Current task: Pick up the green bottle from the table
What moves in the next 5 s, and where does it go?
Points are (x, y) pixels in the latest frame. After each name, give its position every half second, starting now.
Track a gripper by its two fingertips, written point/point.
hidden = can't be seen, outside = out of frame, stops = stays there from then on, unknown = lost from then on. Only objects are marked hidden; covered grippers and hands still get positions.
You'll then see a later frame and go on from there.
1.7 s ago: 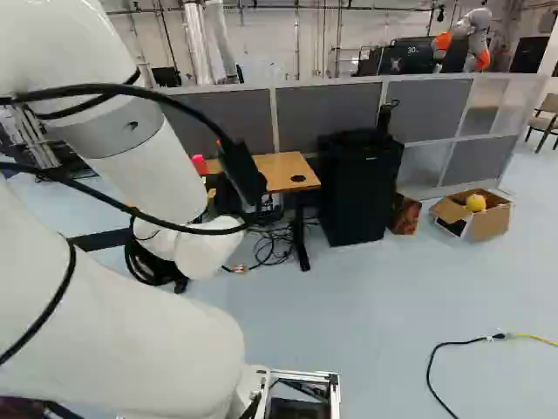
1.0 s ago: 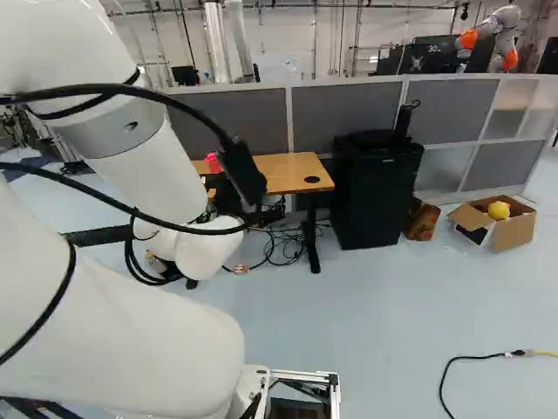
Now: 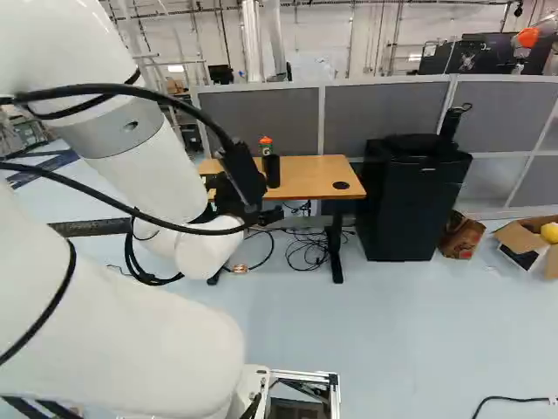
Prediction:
green bottle with orange cap: (267, 155) (271, 158) (275, 161) (273, 166) (272, 171) (270, 176) (268, 180) stops
black robot gripper: (232, 209)/(279, 209) (232, 209)/(279, 209) (232, 209)/(279, 209) (232, 209)/(279, 209) (232, 209)/(279, 209) (232, 209)/(279, 209) (233, 208)/(279, 208) (235, 205)/(281, 206) (233, 196)/(280, 197) (235, 183)/(279, 183) (240, 175)/(280, 176)

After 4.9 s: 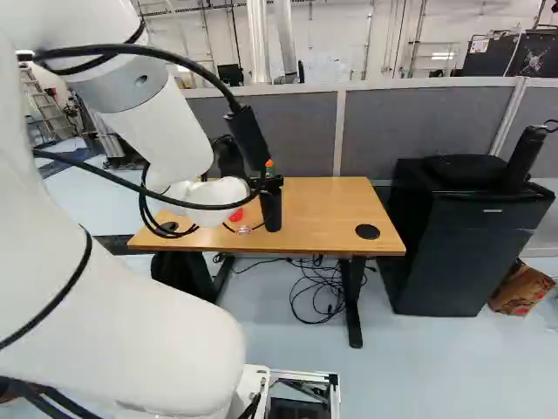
green bottle with orange cap: (268, 182) (268, 182) (268, 182) (268, 182) (268, 182) (268, 182) (268, 182) (268, 182) (267, 181) (267, 175) (267, 165)
black robot gripper: (239, 176)/(280, 177) (243, 168)/(280, 169) (247, 162)/(281, 163) (249, 158)/(281, 160) (251, 156)/(281, 157) (253, 158)/(281, 160) (255, 164)/(282, 165) (258, 168)/(279, 169) (259, 167)/(274, 168) (259, 161)/(274, 162) (259, 152)/(275, 153)

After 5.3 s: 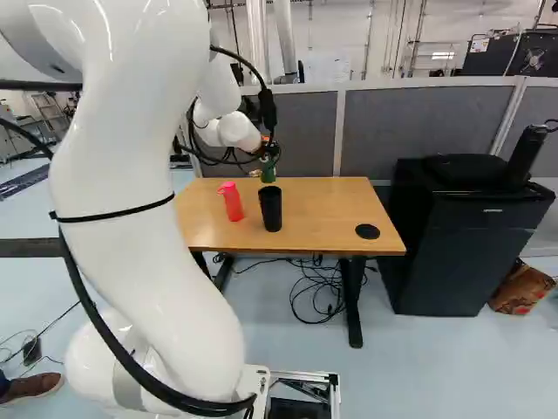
green bottle with orange cap: (267, 159) (269, 146) (269, 135) (264, 134) (262, 136) stops
black robot gripper: (259, 147)/(275, 148) (260, 136)/(276, 137) (259, 125)/(276, 126) (254, 124)/(273, 125) (251, 126)/(271, 127) stops

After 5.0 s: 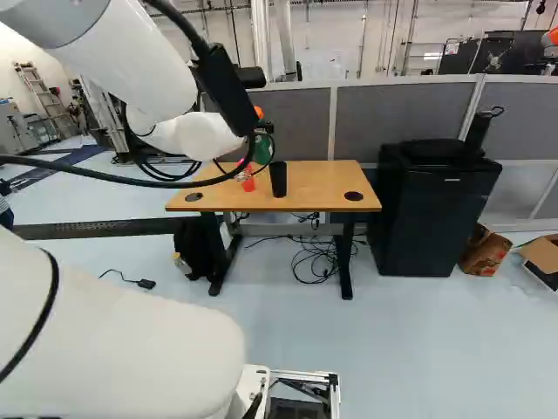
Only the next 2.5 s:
green bottle with orange cap: (260, 136) (260, 136) (261, 144) (261, 165) (260, 189) (257, 209)
black robot gripper: (248, 127)/(269, 128) (248, 127)/(269, 128) (249, 134)/(270, 135) (250, 156)/(271, 156) (249, 180)/(270, 181) (247, 199)/(268, 200)

